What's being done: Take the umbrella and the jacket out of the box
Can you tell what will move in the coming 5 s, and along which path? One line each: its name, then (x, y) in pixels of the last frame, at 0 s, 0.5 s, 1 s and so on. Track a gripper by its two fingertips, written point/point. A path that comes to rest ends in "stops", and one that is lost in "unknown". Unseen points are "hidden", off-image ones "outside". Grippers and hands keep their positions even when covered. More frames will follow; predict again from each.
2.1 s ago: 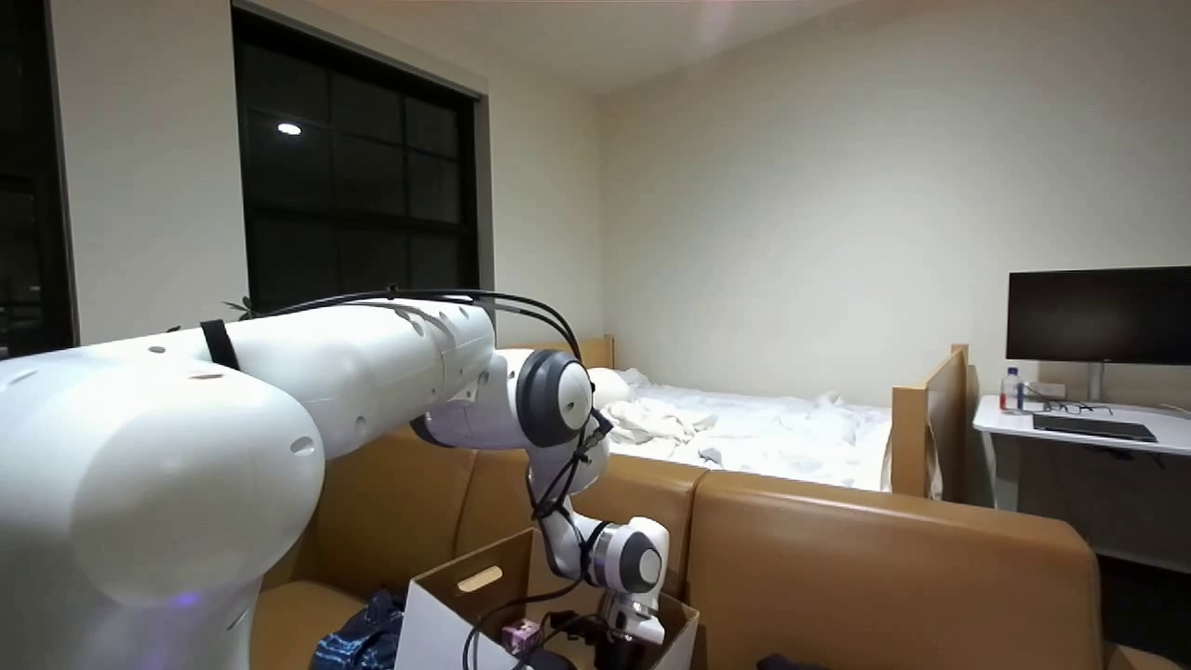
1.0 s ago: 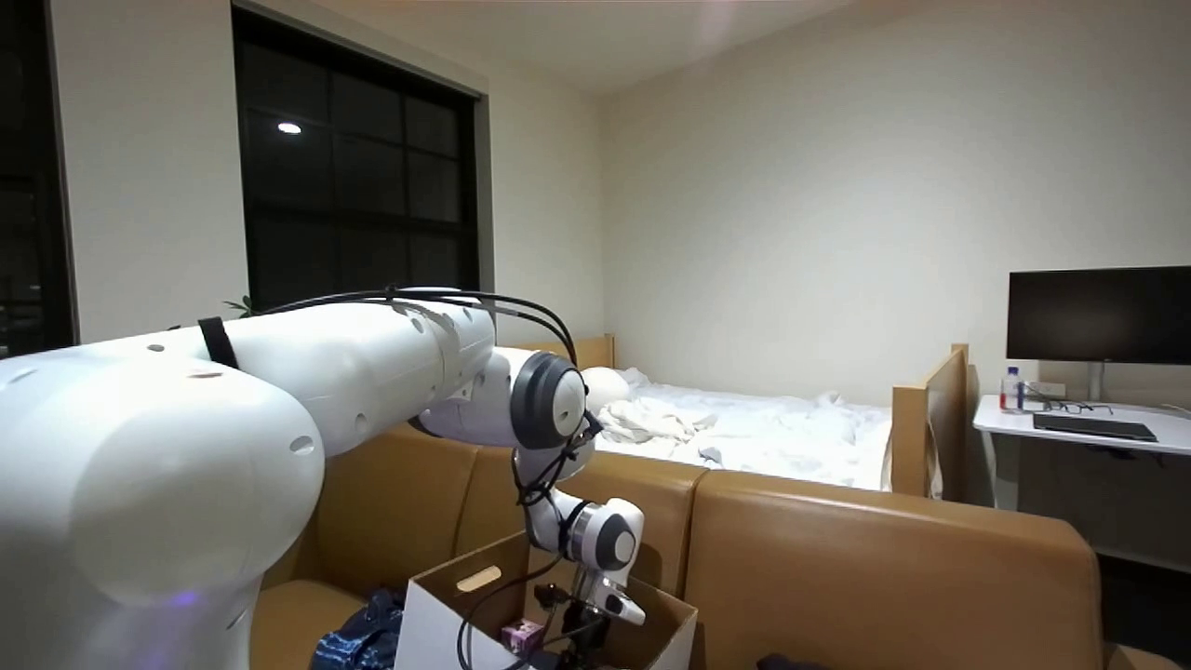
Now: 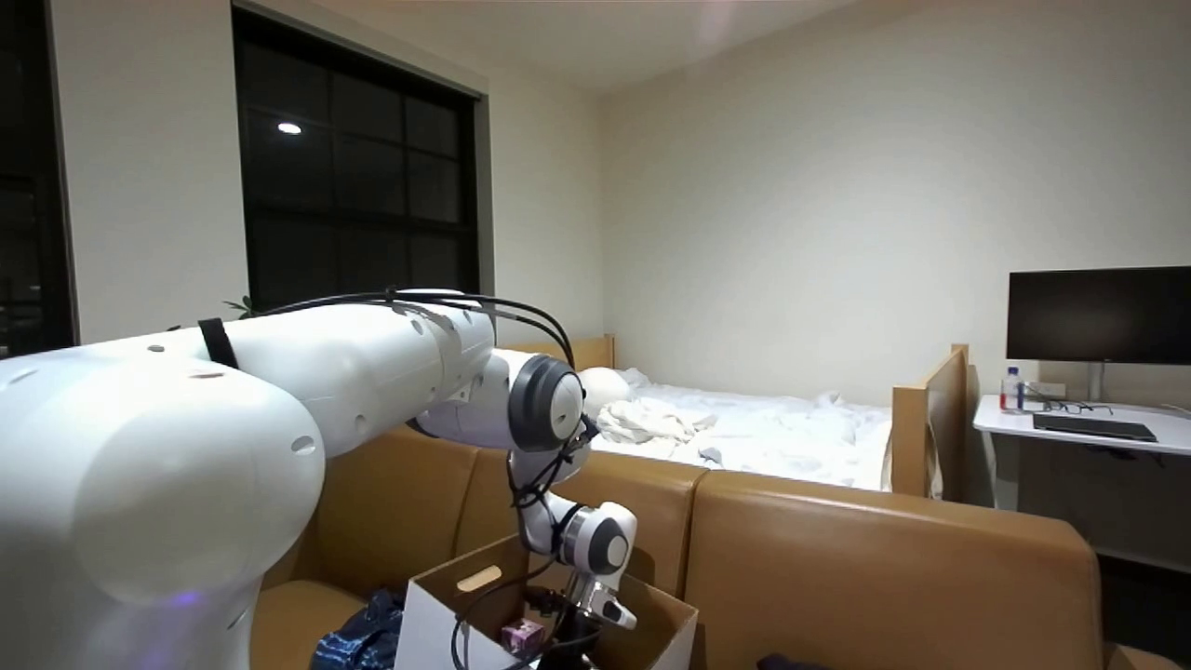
gripper: outside outside outside outside outside/(585, 636) outside/(556, 647) outside outside outside outside outside

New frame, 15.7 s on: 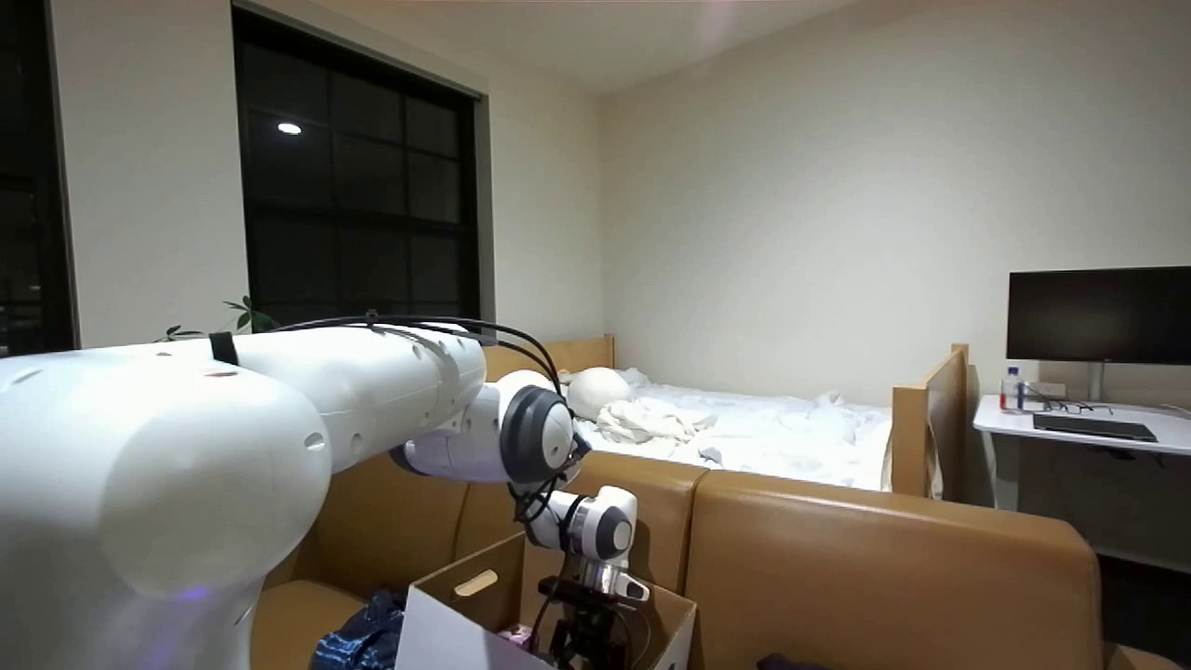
gripper: outside outside outside outside outside outside outside outside (545, 655)/(544, 655) (543, 648)/(542, 648) (555, 647)/(534, 642)

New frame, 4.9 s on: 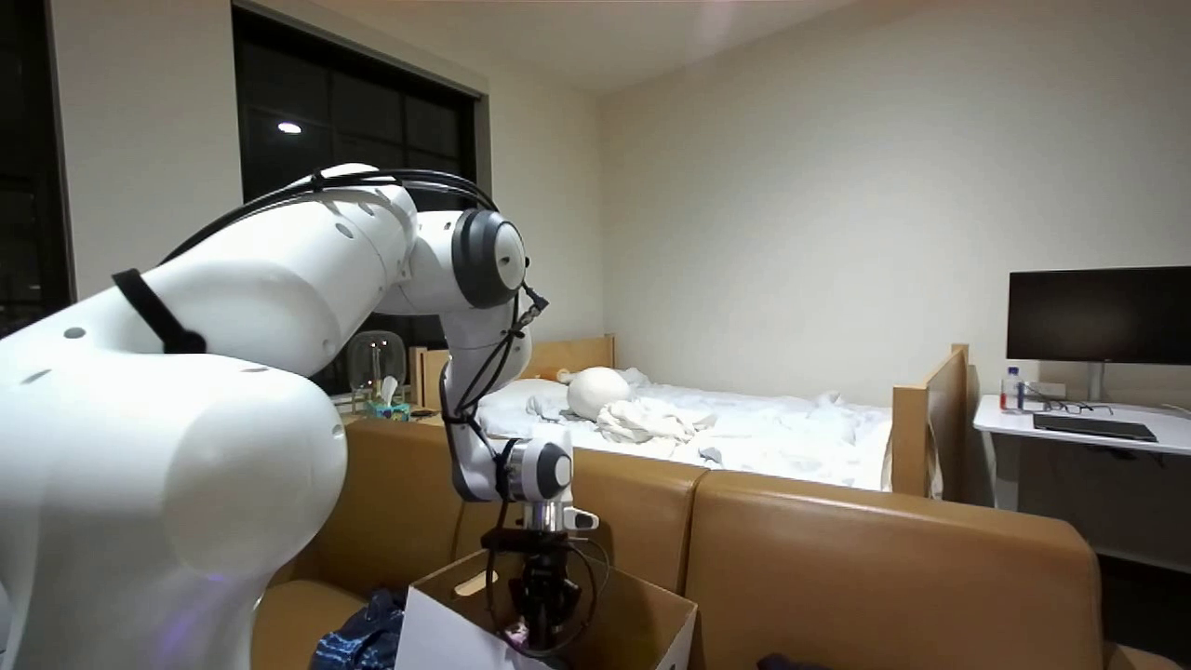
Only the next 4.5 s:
gripper: (550, 649)/(535, 645) (566, 639)/(533, 632) (575, 655)/(537, 648) outside outside outside outside outside outside/(491, 666) (520, 658)/(501, 627)

